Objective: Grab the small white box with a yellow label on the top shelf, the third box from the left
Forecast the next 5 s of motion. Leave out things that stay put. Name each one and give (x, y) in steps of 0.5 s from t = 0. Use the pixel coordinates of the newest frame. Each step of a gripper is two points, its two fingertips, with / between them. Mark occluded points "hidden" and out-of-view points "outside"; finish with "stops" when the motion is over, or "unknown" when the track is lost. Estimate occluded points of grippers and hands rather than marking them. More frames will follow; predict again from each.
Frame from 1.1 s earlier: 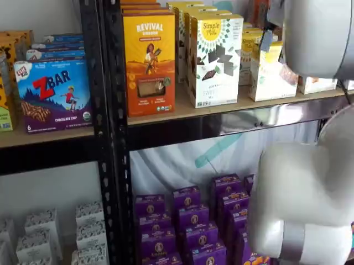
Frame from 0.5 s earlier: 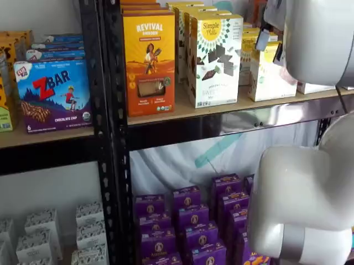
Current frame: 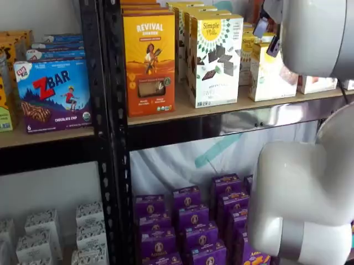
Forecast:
small white and yellow box: (274, 71) (274, 71) (274, 71) (274, 71) (274, 71) (274, 71) (275, 71) (276, 71) (277, 71) (279, 73) (283, 75)
robot gripper: (257, 37)/(272, 56) (259, 38)/(273, 57) (259, 43)/(274, 61) (262, 46)/(277, 66) (263, 48)/(278, 68) (264, 48)/(275, 68) (265, 48)/(273, 68) (267, 47)/(272, 67) (267, 47)/(273, 66) (270, 48)/(275, 67) (273, 50)/(278, 68)

